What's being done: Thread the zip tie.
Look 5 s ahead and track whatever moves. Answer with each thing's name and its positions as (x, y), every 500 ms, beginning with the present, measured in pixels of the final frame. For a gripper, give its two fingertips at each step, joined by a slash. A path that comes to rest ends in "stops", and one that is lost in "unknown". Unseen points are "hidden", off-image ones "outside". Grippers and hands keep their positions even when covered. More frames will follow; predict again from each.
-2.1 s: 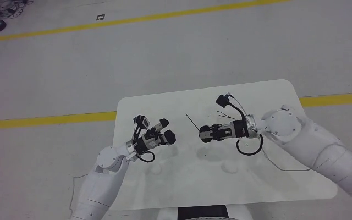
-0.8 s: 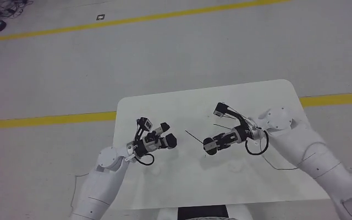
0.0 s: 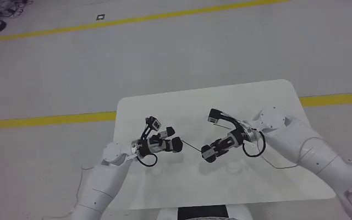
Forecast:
black zip tie: (193, 147) (191, 152) (190, 153) (189, 152) (186, 152) (185, 151) (183, 150) (183, 149) (182, 149) (180, 145) (178, 136)
left gripper: (180, 145)/(173, 130) (183, 148)/(174, 134) (184, 147)/(181, 140) (185, 150)/(183, 144) (186, 151)/(185, 146) (187, 151)/(185, 146) (187, 151)/(186, 147) (188, 151)/(187, 148) (188, 150)/(187, 149) (186, 146)/(186, 145) (182, 136)/(181, 135)
right gripper: (203, 153)/(205, 153) (201, 158)/(203, 159) (200, 159)/(202, 159) (199, 158)/(201, 159) (197, 158)/(199, 159) (197, 157)/(198, 158) (195, 155)/(197, 156) (195, 154)/(196, 156) (194, 154)/(196, 155) (195, 149)/(199, 154) (206, 133)/(210, 140)

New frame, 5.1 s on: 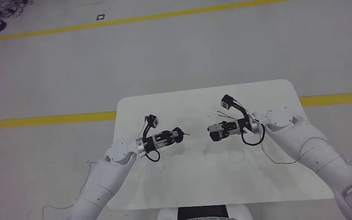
black zip tie: (177, 134) (176, 131) (174, 126) (173, 123) stops
left gripper: (181, 134)/(180, 133) (180, 131)/(179, 129) (178, 126)/(177, 124) (177, 123)/(175, 122) stops
right gripper: (208, 129)/(212, 137) (208, 129)/(212, 137) (208, 129)/(212, 137) (208, 129)/(212, 137) (214, 134)/(221, 135) (217, 139)/(226, 135) (217, 143)/(224, 137) (216, 146)/(222, 139) (216, 144)/(222, 137) (216, 141)/(222, 135) (216, 139)/(222, 134)

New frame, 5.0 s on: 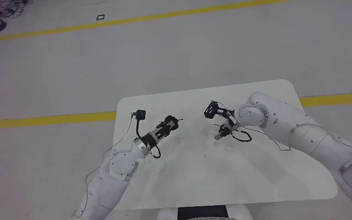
black zip tie: (223, 127) (223, 127) (223, 128) (222, 129) (221, 130) (220, 131) (220, 132) (219, 129) (216, 126) (212, 125) (209, 121)
right gripper: (216, 139)/(222, 134) (221, 134)/(226, 129) (221, 133)/(226, 130) (222, 132)/(226, 130) (222, 131)/(226, 131) (220, 132)/(223, 131) (219, 132)/(221, 132) (218, 129)/(220, 129) (215, 125)/(217, 126) (211, 123)/(213, 124) (208, 118)/(210, 120)

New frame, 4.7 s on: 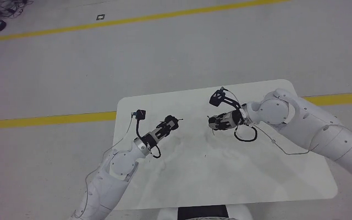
black zip tie: (211, 125) (208, 119) (205, 112) (204, 110) (202, 105) (200, 105) (198, 105) (194, 105) (191, 104) stops
right gripper: (210, 122)/(211, 124) (207, 116)/(208, 118) (204, 110)/(205, 112) (203, 108)/(205, 110) (202, 103)/(204, 104) (200, 103)/(202, 104) (197, 104)/(199, 105) (194, 103)/(196, 104) stops

